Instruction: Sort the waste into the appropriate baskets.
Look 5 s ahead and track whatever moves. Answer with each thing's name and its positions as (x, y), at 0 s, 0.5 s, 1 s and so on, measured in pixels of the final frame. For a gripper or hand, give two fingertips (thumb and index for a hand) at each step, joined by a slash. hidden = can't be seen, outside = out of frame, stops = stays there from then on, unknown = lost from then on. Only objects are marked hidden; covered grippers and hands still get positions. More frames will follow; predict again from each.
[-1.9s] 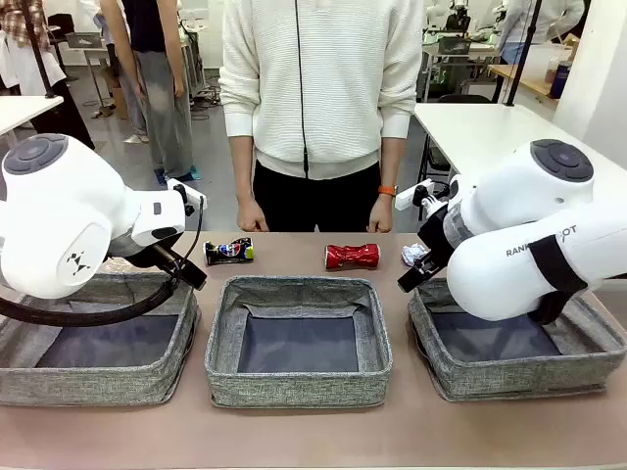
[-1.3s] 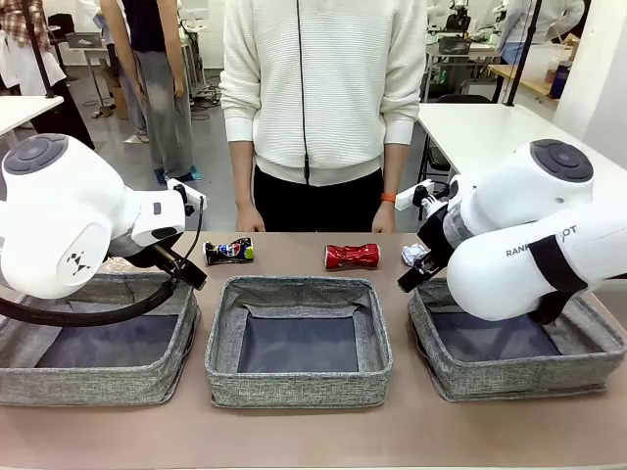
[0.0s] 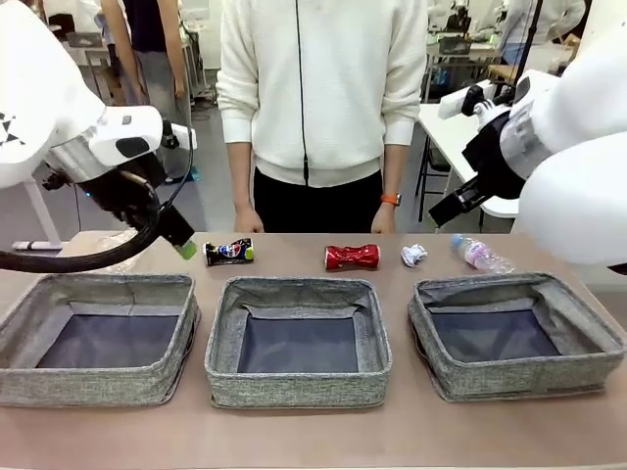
hand on the right: (371, 234)/(381, 241) (371, 234)/(380, 242) (370, 234)/(379, 242) (370, 233)/(379, 241) (370, 233)/(379, 241) (371, 232)/(380, 239) (374, 225)/(385, 231) (383, 198)/(405, 221) stops
robot's left gripper: (187, 253)/(153, 236) (170, 208)/(121, 185) (186, 194)/(133, 174) (182, 199)/(130, 179) (52, 141)/(33, 164) outside outside stops
robot's right gripper: (476, 197)/(435, 219) (559, 193)/(520, 176) (593, 200)/(556, 172) (585, 199)/(547, 175) (590, 209)/(558, 171) outside outside outside outside (485, 231)/(450, 201) (462, 237)/(424, 222)

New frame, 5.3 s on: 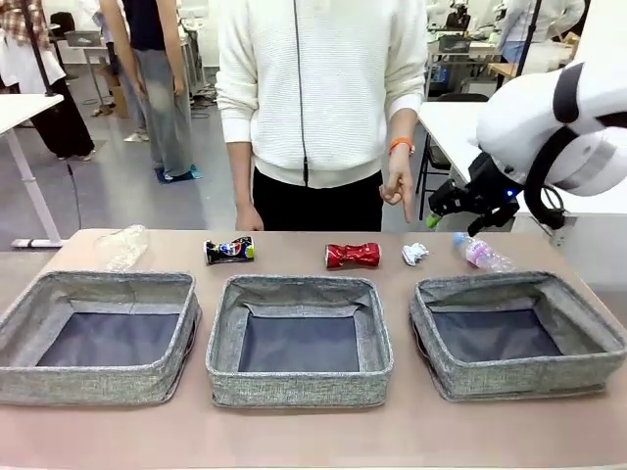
crumpled white paper: (414, 255) (414, 255) (414, 255) (414, 255) (414, 255) (413, 256) (413, 251) (439, 233) (485, 215) (475, 227) (427, 161)
hand on the left: (264, 233)/(254, 241) (264, 234)/(254, 243) (262, 234)/(253, 242) (261, 233)/(252, 242) (262, 233)/(252, 242) (262, 233)/(252, 242) (261, 233)/(251, 242) (253, 234)/(243, 243) (234, 235)/(225, 243) (219, 234)/(210, 242) (234, 235)/(225, 243)
hand on the right: (385, 196)/(409, 222) (385, 197)/(407, 223) (382, 196)/(404, 223) (380, 194)/(403, 221) (380, 195)/(402, 222) (380, 196)/(402, 223) (379, 196)/(401, 223) (370, 208)/(388, 229) (350, 233)/(360, 239) (339, 232)/(348, 238) (350, 233)/(359, 240)
robot's right gripper: (467, 234)/(429, 223) (448, 244)/(414, 238) (439, 259)/(407, 250) (432, 259)/(401, 248) (415, 257)/(410, 255) (413, 257)/(410, 256) (413, 257)/(410, 256) (435, 222)/(432, 221) (491, 222)/(487, 221) (485, 246)/(481, 246) (339, 189)/(334, 189)

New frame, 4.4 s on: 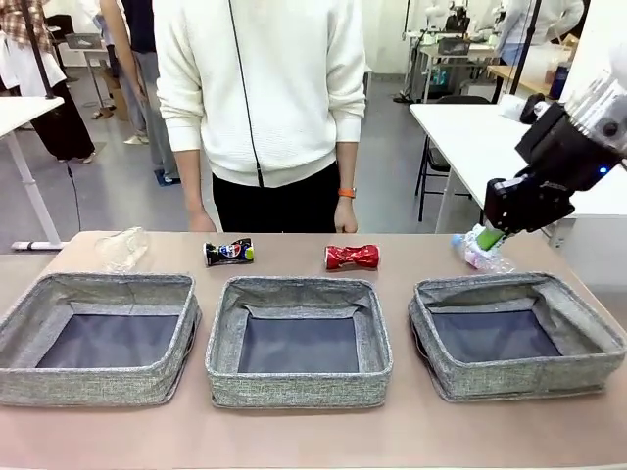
crumpled white paper: (485, 240) (436, 174) (388, 109) (339, 43) (326, 69) (326, 70) (330, 62) (330, 61) (330, 61) (330, 61) (234, 157)
hand on the left: (216, 234)/(207, 242) (231, 235)/(222, 243) (246, 235)/(237, 244) (262, 236)/(252, 245) (252, 235)/(241, 243) (252, 234)/(241, 242) (255, 232)/(243, 239) (235, 231)/(214, 241) (209, 229)/(176, 245) (183, 227)/(138, 248) (182, 229)/(138, 248)
hand on the right: (337, 232)/(346, 238) (347, 233)/(357, 240) (358, 234)/(367, 242) (368, 235)/(378, 244) (360, 235)/(370, 244) (360, 235)/(369, 243) (361, 234)/(371, 242) (365, 234)/(375, 242) stops
robot's right gripper: (488, 246)/(484, 245) (367, 210)/(363, 210) (330, 94)/(325, 94) (340, 47)/(334, 47) (331, 71)/(326, 70) (329, 67)/(324, 66) (330, 66)/(324, 66) (330, 66)/(324, 66) (330, 66)/(324, 66) (330, 67)/(324, 66) (266, 114)/(261, 114)

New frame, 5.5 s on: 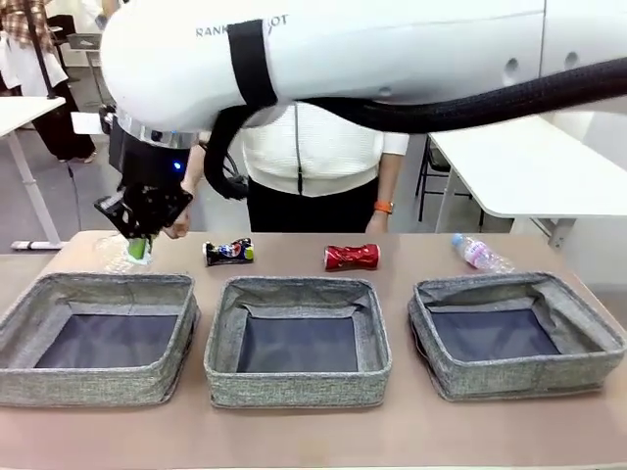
crumpled white paper: (138, 253) (120, 268) (118, 267) (115, 334) (123, 326) stops
hand on the left: (180, 231)/(138, 249) (176, 232)/(133, 252) (173, 232)/(130, 254) (174, 232)/(131, 255) (174, 227)/(134, 246) (207, 231)/(186, 243) (228, 233)/(218, 241) (229, 234)/(219, 242) (241, 236)/(231, 244) (249, 236)/(238, 245) (254, 236)/(244, 245)
hand on the right: (365, 235)/(375, 244) (362, 235)/(372, 244) (362, 235)/(372, 244) (361, 234)/(370, 243) (357, 234)/(365, 242) (348, 233)/(357, 240) (344, 232)/(353, 239) (348, 232)/(358, 239) (358, 234)/(368, 242) (363, 235)/(373, 244) (367, 236)/(376, 244)
robot's right gripper: (143, 250)/(139, 251) (121, 269)/(116, 271) (130, 251)/(92, 268) (134, 247)/(87, 268) (132, 245)/(80, 262) (249, 204)/(203, 203) (340, 218)/(299, 211) (368, 205)/(343, 175) (530, 218)/(545, 164) (589, 239)/(601, 198) (587, 240)/(599, 199)

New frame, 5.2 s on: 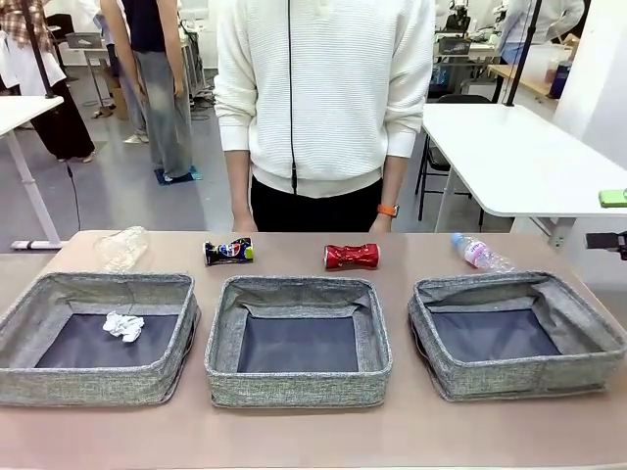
hand on the left: (257, 236)/(246, 245) (232, 213)/(218, 225) (209, 196)/(187, 210) (192, 201)/(155, 214) (190, 202)/(153, 215) (191, 203)/(153, 216) stops
robot's left gripper: outside outside outside outside outside (3, 235)/(2, 245) (85, 257)/(58, 242) (111, 233)/(73, 231) (120, 224)/(82, 220) (148, 247)/(115, 241) (146, 245)/(113, 238)

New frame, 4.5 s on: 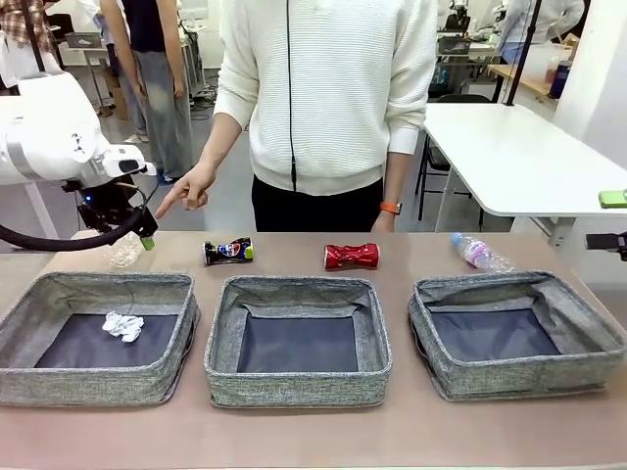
crumpled clear plastic: (123, 247) (124, 244) (126, 242) (128, 243) (125, 249) (125, 250) (122, 250) (108, 249) (77, 221) (45, 194) (23, 170)
hand on the left: (192, 204)/(156, 217) (193, 204)/(157, 218) (193, 204)/(158, 218) (194, 204)/(159, 218) (195, 204)/(160, 219) (196, 204)/(161, 219) (196, 204)/(161, 219) (194, 204)/(161, 218) (205, 214)/(180, 227) (216, 225)/(199, 236) (226, 234)/(216, 243)
hand on the right: (371, 235)/(380, 244) (371, 235)/(380, 244) (371, 235)/(380, 244) (371, 235)/(379, 244) (370, 235)/(379, 244) (371, 235)/(380, 244) (370, 234)/(379, 243) (368, 234)/(377, 243) (358, 234)/(367, 242) (347, 234)/(358, 242) (339, 234)/(350, 242)
robot's left gripper: (148, 247)/(115, 241) (146, 245)/(113, 238) (134, 223)/(101, 217) (151, 220)/(119, 217) (150, 244)/(117, 238) (149, 252)/(117, 245) (140, 252)/(124, 248) (116, 252)/(110, 251) (92, 228)/(88, 227) (25, 170)/(21, 172) (42, 180)/(38, 182)

